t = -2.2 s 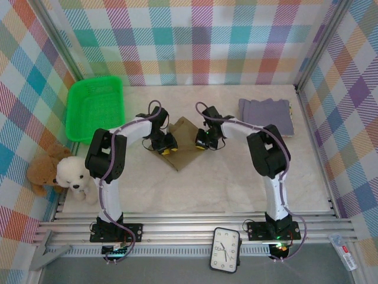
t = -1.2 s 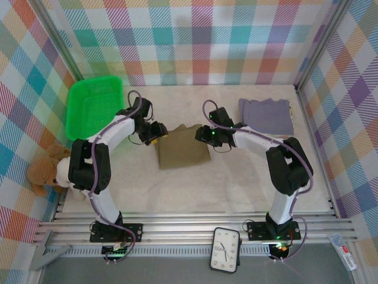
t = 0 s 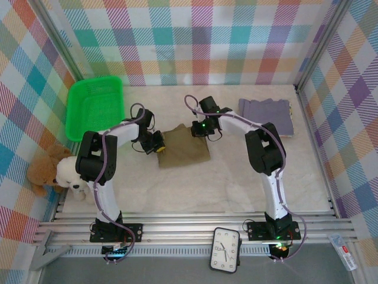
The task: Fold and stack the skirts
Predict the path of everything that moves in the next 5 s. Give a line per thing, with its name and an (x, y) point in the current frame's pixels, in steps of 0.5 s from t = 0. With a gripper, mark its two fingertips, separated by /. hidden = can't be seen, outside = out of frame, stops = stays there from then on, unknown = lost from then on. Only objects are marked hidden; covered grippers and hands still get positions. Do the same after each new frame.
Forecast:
olive-brown folded skirt: (182, 146) (182, 143) (180, 145) (179, 144) (179, 144) (183, 143) (196, 138) (217, 129) (232, 115) (234, 104) (243, 95)
robot's left gripper: (162, 149)/(162, 149) (160, 148)/(160, 148) (151, 147)/(156, 144) (165, 145)/(170, 142) (165, 147)/(169, 144) (164, 147)/(169, 143) (155, 144)/(166, 135) (151, 146)/(165, 134) (149, 148)/(163, 135) stops
robot's right gripper: (193, 134)/(193, 134) (191, 128)/(193, 128) (191, 130)/(205, 131) (190, 134)/(203, 137) (186, 136)/(195, 141) (188, 140)/(189, 141) (208, 131)/(209, 131) (226, 119)/(227, 118) (236, 106)/(237, 106) (238, 95)/(239, 95) (245, 88)/(246, 88)

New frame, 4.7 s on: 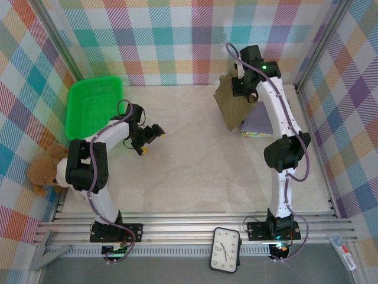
olive-brown folded skirt: (236, 99) (252, 93) (258, 105) (262, 112) (264, 113) (265, 114) (266, 114) (269, 115) stops
robot's left gripper: (148, 150)/(162, 137) (148, 150)/(162, 137) (148, 151)/(162, 139) (147, 153)/(161, 140) (147, 154)/(161, 141) (147, 154)/(161, 141) (147, 152)/(161, 139) (139, 148)/(154, 135) (104, 149)/(123, 138) (117, 145)/(137, 141) (121, 142)/(141, 140)
robot's right gripper: (239, 91)/(240, 91) (254, 87)/(254, 87) (265, 97)/(266, 97) (272, 105)/(272, 105) (277, 110)/(279, 110) (262, 103)/(283, 103) (256, 119)/(275, 118) (259, 120)/(278, 118) (270, 107)/(291, 113) (260, 145)/(279, 150) (246, 140)/(265, 140)

